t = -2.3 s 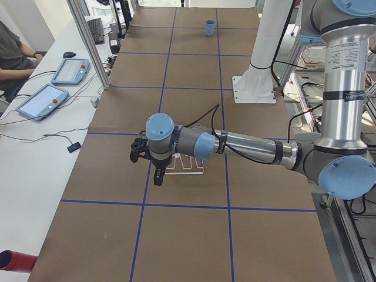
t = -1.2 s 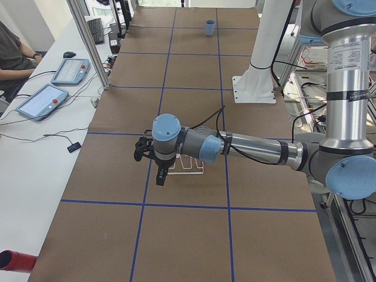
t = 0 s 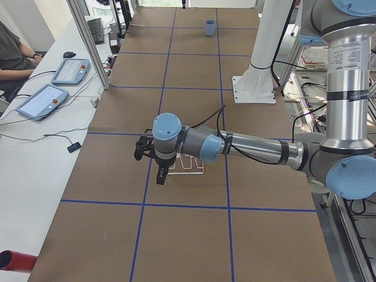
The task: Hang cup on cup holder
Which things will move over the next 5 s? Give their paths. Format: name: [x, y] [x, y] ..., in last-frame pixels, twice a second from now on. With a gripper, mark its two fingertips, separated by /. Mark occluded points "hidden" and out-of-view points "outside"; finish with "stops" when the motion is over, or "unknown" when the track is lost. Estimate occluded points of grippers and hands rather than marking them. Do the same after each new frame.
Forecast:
light blue cup: [210, 28] [210, 28] [210, 28] [210, 28] [210, 28] [210, 28] [210, 28] [205, 25] [199, 22] [192, 24] [181, 28]
robot's left gripper: [162, 181]/[167, 162] [164, 182]/[169, 163] [164, 182]/[169, 162] [164, 181]/[169, 162] [164, 182]/[169, 163] [164, 183]/[169, 163] [164, 183]/[169, 164] [163, 181]/[168, 162] [161, 177]/[167, 158] [154, 165]/[161, 147] [149, 133]/[154, 116]
robot's right gripper: [182, 8]/[181, 3] [189, 9]/[187, 6] [200, 14]/[198, 10] [205, 16]/[202, 12] [207, 19]/[204, 14] [208, 21]/[205, 16] [209, 23]/[207, 20] [208, 23]/[208, 23] [202, 18]/[202, 18] [184, 16]/[184, 16] [170, 24]/[171, 24]

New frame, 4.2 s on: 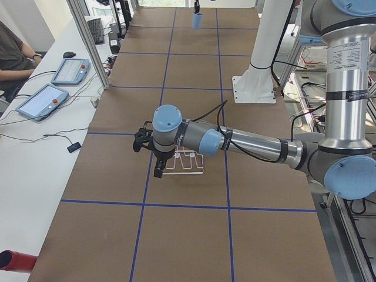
light blue cup: [197, 21] [187, 26] [176, 31] [172, 34] [172, 36] [173, 38] [179, 38] [186, 37] [189, 37] [193, 38] [193, 37]
robot's left gripper: [159, 174]/[165, 155] [151, 152]/[158, 133] [151, 115]/[154, 98] [160, 88]/[161, 71] [165, 77]/[163, 61] [169, 68]/[164, 52] [181, 59]/[173, 46] [183, 53]/[175, 41] [188, 52]/[179, 41] [192, 50]/[183, 38] [196, 48]/[187, 36]
robot's right gripper: [195, 17]/[195, 17] [175, 20]/[175, 20] [171, 26]/[171, 26] [175, 33]/[175, 33] [177, 37]/[177, 37] [174, 41]/[175, 42] [181, 40]/[182, 40] [189, 39]/[189, 39] [191, 38]/[191, 39] [194, 40]/[195, 41] [195, 41]/[195, 42]

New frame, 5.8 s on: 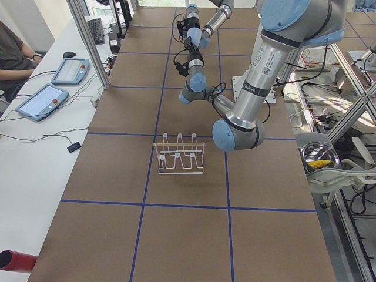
light blue cup: [194, 37] [189, 39] hidden hidden hidden hidden hidden [139, 122] [149, 125] [159, 128] [165, 132]
robot's left gripper: [196, 46]/[189, 38] [193, 47]/[187, 39] [174, 54]/[169, 44] [150, 76]/[147, 63] [143, 99]/[141, 86] [132, 112]/[131, 98] [130, 124]/[130, 110] [137, 126]/[138, 114] [152, 131]/[153, 120] [159, 131]/[160, 120] [164, 135]/[165, 125]
robot's right gripper: [194, 38]/[195, 43] [190, 27]/[192, 39] [181, 18]/[181, 29] [175, 19]/[175, 24] [175, 20]/[174, 23] [172, 18]/[170, 18] [170, 15]/[168, 12] [170, 14]/[167, 10] [171, 12]/[168, 8] stops

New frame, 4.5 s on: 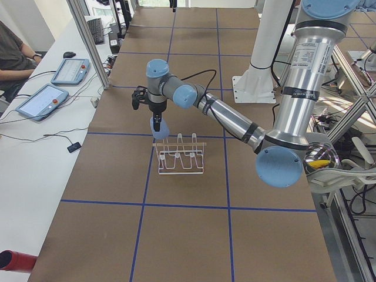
light blue cup: [160, 128] [165, 132] [168, 135] [169, 139] [169, 141] [169, 142] hidden hidden hidden hidden hidden
robot's left gripper: [159, 131]/[160, 120] [164, 135]/[165, 125] [166, 137]/[167, 127] [166, 138]/[167, 126] [165, 136]/[167, 122] [159, 144]/[163, 130] [146, 177]/[155, 161] [148, 192]/[156, 174] [152, 189]/[158, 169] stops
robot's right gripper: [173, 11]/[170, 6] [173, 11]/[171, 7] [173, 11]/[171, 7] [173, 11]/[170, 7] [173, 9]/[170, 5] [171, 5]/[169, 1] [175, 3]/outside [177, 4]/outside [177, 6]/[175, 1] stops

